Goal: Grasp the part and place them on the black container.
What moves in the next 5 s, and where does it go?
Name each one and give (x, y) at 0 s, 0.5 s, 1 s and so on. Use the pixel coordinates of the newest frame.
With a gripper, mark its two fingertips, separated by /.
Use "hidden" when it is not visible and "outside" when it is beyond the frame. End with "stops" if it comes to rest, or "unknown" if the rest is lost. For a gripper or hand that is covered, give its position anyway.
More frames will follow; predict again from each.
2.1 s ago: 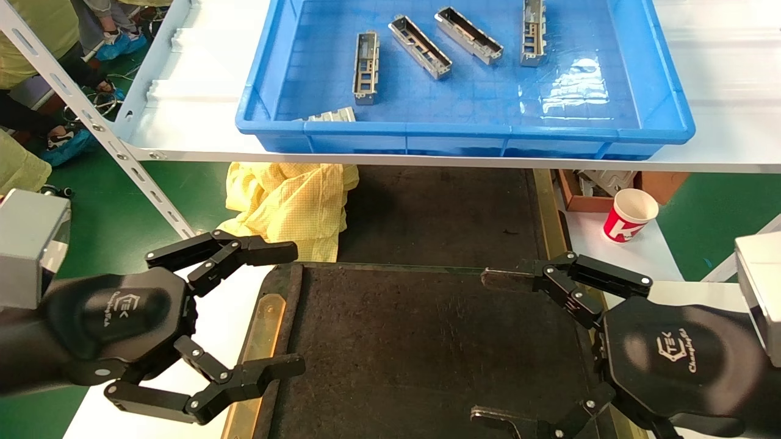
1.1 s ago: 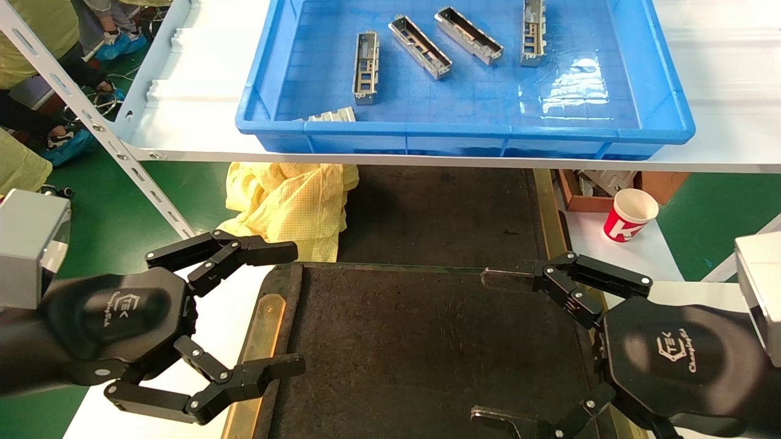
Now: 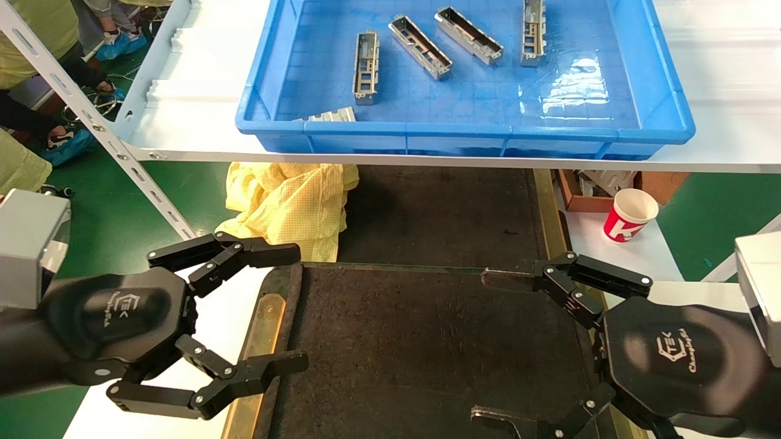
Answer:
gray metal frame part: (469, 35) (469, 35) (469, 35) (469, 35) (469, 35) (469, 35) (469, 35) (469, 35) (469, 35) (470, 22) (470, 8)
left gripper: (299, 254)/(306, 360) (307, 269)/(312, 337) (315, 284)/(318, 315) (320, 295)/(321, 302) stops
right gripper: (482, 278)/(472, 416) (482, 254)/(469, 386) (481, 229)/(465, 357) (491, 55)/(451, 140) (503, 7)/(458, 61) (505, 1)/(459, 51) (506, 4)/(459, 54) (507, 10)/(461, 54) (499, 15)/(460, 50) (494, 9)/(467, 32) (489, 3)/(473, 14)

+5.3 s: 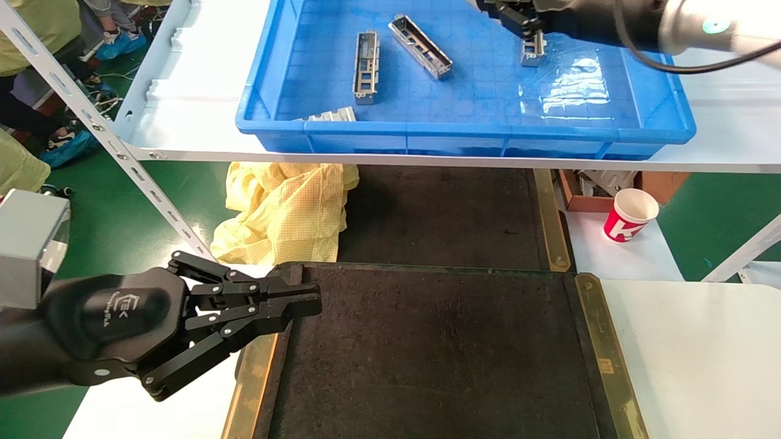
gray metal frame part: (471, 0) (449, 100) (428, 199) (406, 299) (371, 316) (353, 329) (340, 330) (335, 325) (330, 330) stops
left gripper: (318, 291)/(321, 305) (311, 278)/(315, 324) (303, 265)/(310, 344) (295, 251)/(304, 363) stops
right gripper: (486, 0)/(477, 4) (465, 93)/(459, 106) (443, 187)/(441, 209) (422, 280)/(423, 311) (383, 301)/(383, 326) (362, 317)/(361, 339) (350, 319)/(348, 340) (344, 315)/(341, 335) (341, 320)/(339, 341) (340, 305)/(336, 343) (342, 286)/(335, 343)

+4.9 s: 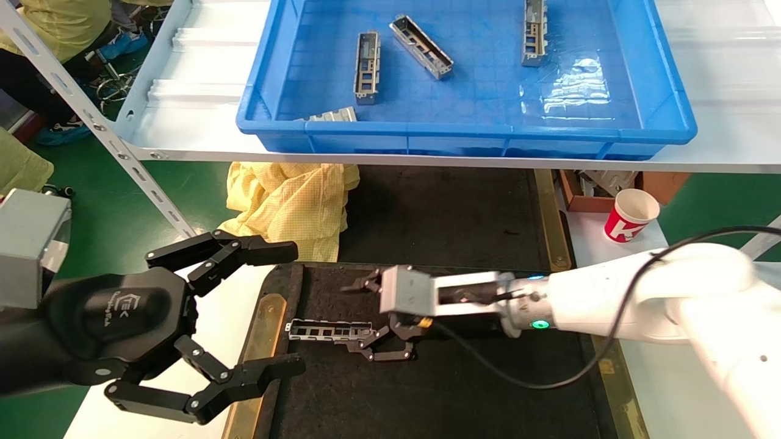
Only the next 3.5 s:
right gripper: (340, 289)/(334, 343) (349, 275)/(336, 344) (365, 258)/(346, 339) (400, 246)/(378, 332) (439, 243)/(417, 341) (476, 275)/(464, 410) (483, 282)/(473, 423) (482, 280)/(472, 418)

